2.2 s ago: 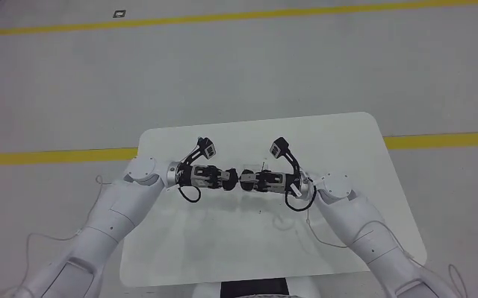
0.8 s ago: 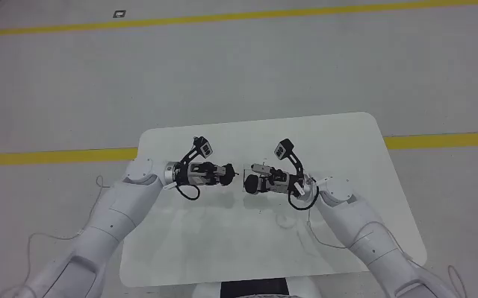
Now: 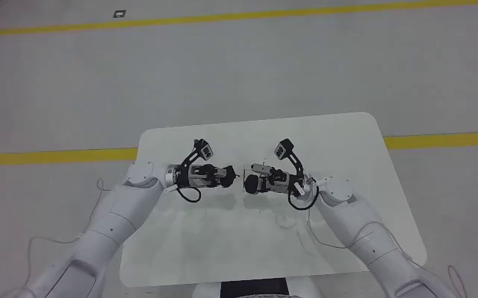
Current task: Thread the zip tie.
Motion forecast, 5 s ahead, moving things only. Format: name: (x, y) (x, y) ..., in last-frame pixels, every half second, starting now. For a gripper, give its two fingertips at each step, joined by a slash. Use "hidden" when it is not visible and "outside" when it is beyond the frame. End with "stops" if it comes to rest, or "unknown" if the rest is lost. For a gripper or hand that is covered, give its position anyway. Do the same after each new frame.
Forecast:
black zip tie: (229, 176) (222, 182) (220, 184) stops
robot's left gripper: (235, 175)/(235, 175) (228, 181)/(228, 181) (225, 186)/(225, 186) stops
robot's right gripper: (254, 166)/(245, 185) (254, 166)/(245, 185) (254, 166)/(245, 185) (254, 166)/(245, 185) (254, 164)/(247, 183) (251, 162)/(266, 175) (247, 162)/(268, 173) (237, 167)/(267, 172) (239, 166)/(271, 168) (234, 173)/(267, 174) (236, 173)/(269, 173)

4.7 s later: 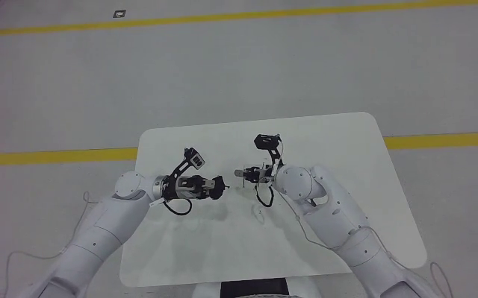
robot's right gripper: (234, 173)/(268, 173) (236, 175)/(270, 174) (233, 176)/(268, 177) (233, 176)/(268, 177) (231, 172)/(265, 178) (232, 171)/(266, 177) (240, 168)/(267, 174) (245, 170)/(266, 174) (245, 171)/(265, 176) (248, 172)/(264, 175) (251, 172)/(263, 175)

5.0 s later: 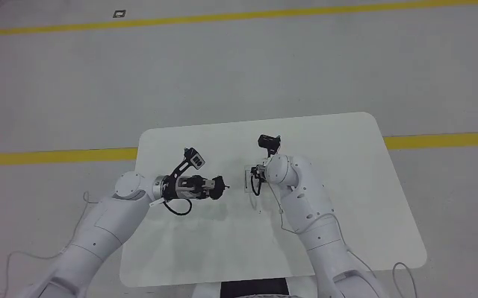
black zip tie: (261, 174) (260, 174) (258, 171) (256, 167) (254, 163) (252, 159) (259, 154) (265, 149) stops
robot's right gripper: (251, 172)/(263, 175) (254, 173)/(259, 175) (255, 172)/(255, 172) (251, 170)/(251, 170) (251, 169)/(251, 169) (250, 158)/(250, 158) (245, 160)/(245, 160) (262, 147)/(262, 147) stops

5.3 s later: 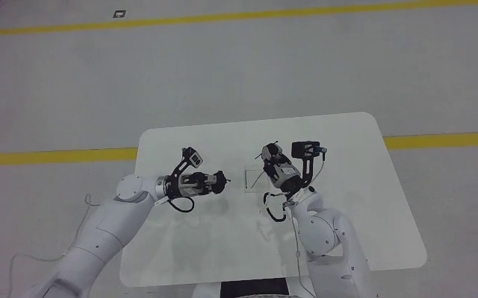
black zip tie: (220, 180) (224, 173) stops
black zip tie: (266, 150) (266, 150) (266, 150) (263, 152) (259, 154) (255, 156) (247, 160) stops
robot's left gripper: (226, 180)/(226, 180) (229, 172)/(229, 172) stops
robot's right gripper: (263, 148)/(263, 148) (263, 148)/(263, 148) (263, 148)/(263, 148) (263, 148)/(263, 148) (258, 151)/(258, 151) (251, 155)/(251, 155) (243, 158)/(244, 158) stops

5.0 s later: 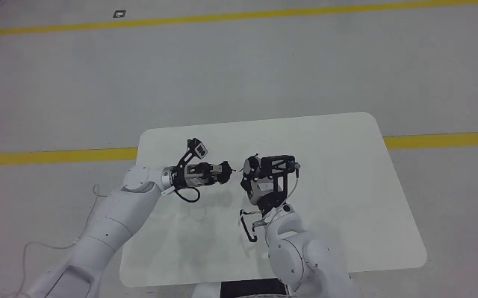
black zip tie: (249, 162) (246, 162) (245, 162) (244, 161) (244, 161) (243, 162) (240, 163) stops
robot's right gripper: (245, 160)/(246, 160) (243, 160)/(243, 160) (242, 159)/(242, 159) (242, 158)/(242, 158) (242, 159)/(242, 159) (240, 159)/(240, 159) (237, 161)/(237, 161) (233, 164)/(234, 164) (240, 163)/(240, 163) (234, 165)/(234, 165) (241, 163)/(241, 163)

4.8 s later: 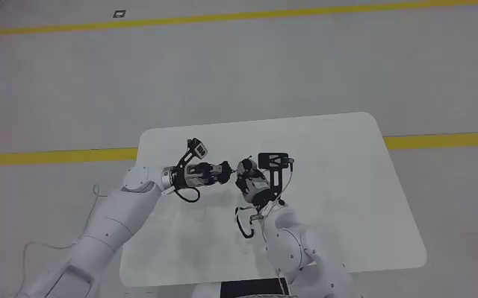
black zip tie: (241, 164) (238, 165) (239, 167) (241, 168) (242, 168) (242, 168) (241, 168) (233, 163) stops
robot's left gripper: (231, 170)/(231, 170) (231, 170)/(231, 170) (231, 170)/(231, 170) (231, 170)/(231, 170) (231, 170)/(231, 170) (231, 170)/(231, 170) (231, 170)/(231, 170) (226, 167)/(226, 166) stops
robot's right gripper: (239, 163)/(239, 163) (236, 165)/(237, 165) (235, 166)/(235, 166) (228, 169)/(260, 169) (226, 178)/(262, 176) (224, 195)/(244, 196) (226, 197)/(236, 204) (226, 197)/(236, 204) (226, 197)/(236, 204) (229, 189)/(234, 203) (238, 166)/(225, 196)

